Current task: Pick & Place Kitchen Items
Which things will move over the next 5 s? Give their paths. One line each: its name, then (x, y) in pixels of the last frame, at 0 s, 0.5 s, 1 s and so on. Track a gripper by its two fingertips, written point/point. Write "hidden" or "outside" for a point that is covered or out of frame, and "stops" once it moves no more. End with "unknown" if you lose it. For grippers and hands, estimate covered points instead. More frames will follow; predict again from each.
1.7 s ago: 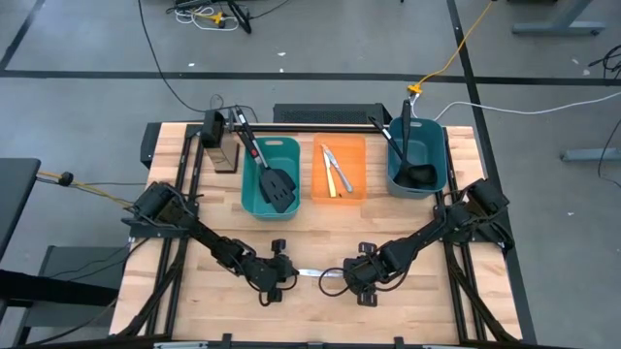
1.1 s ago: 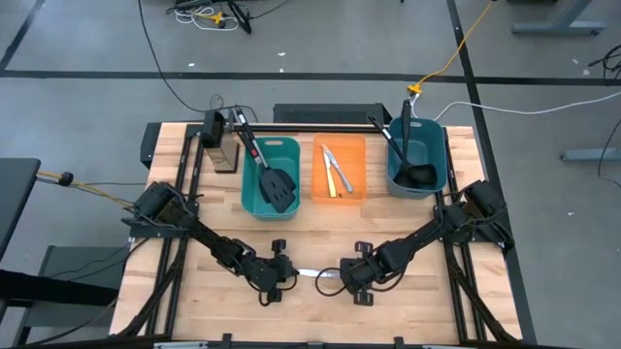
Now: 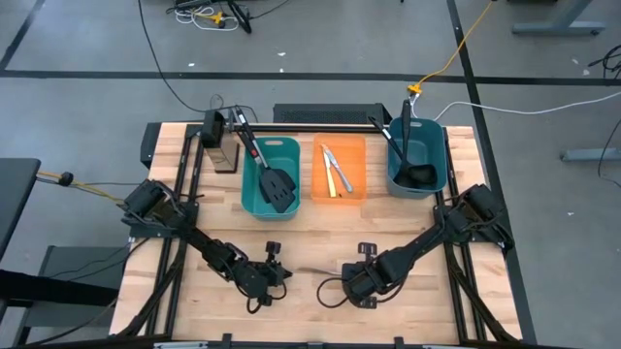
robot's left gripper: (292, 274)/(292, 275) (292, 274)/(292, 275) (303, 270)/(302, 272) (302, 261)/(300, 275) (300, 264)/(299, 273) (298, 263)/(297, 269) (299, 266)/(299, 267) (298, 268)/(298, 268) (298, 269)/(298, 271) (277, 254)/(276, 259) (240, 211)/(240, 211)

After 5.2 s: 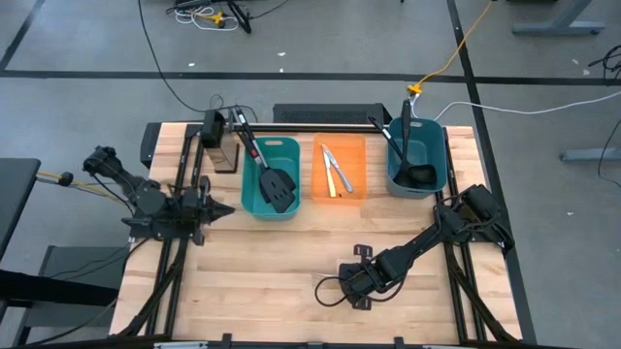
silver table knife: (329, 275) (342, 269) (365, 235) (391, 195) (397, 185) (382, 163) (344, 153) (337, 160) (337, 167) stops
robot's right gripper: (350, 279)/(350, 278) (342, 273)/(342, 272) (353, 238)/(353, 236) (387, 210)/(387, 208) (394, 202)/(394, 200) (386, 178)/(387, 177) (352, 175)/(353, 174) (351, 185)/(352, 184) (352, 190)/(353, 189) (351, 187)/(353, 186) (349, 186)/(351, 185)

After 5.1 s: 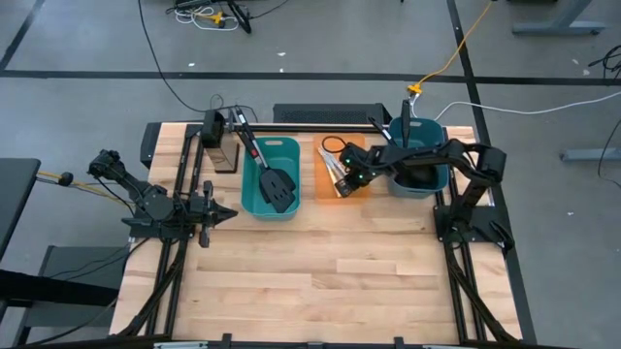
robot's left gripper: (238, 213)/(238, 214) (238, 213)/(238, 214) (238, 213)/(238, 214) (238, 213)/(238, 214) (238, 213)/(238, 214) (238, 213)/(238, 213) (237, 191)/(237, 191) (238, 194)/(238, 194) (241, 199)/(241, 199) stops
robot's right gripper: (346, 186)/(349, 184) (327, 181)/(329, 178) (342, 208)/(343, 196) (347, 201)/(348, 192) (342, 199)/(342, 198) (331, 195)/(332, 188) (350, 189)/(350, 189) (375, 193)/(375, 193) (390, 197)/(390, 197) (388, 200)/(388, 199) (389, 204)/(389, 202)

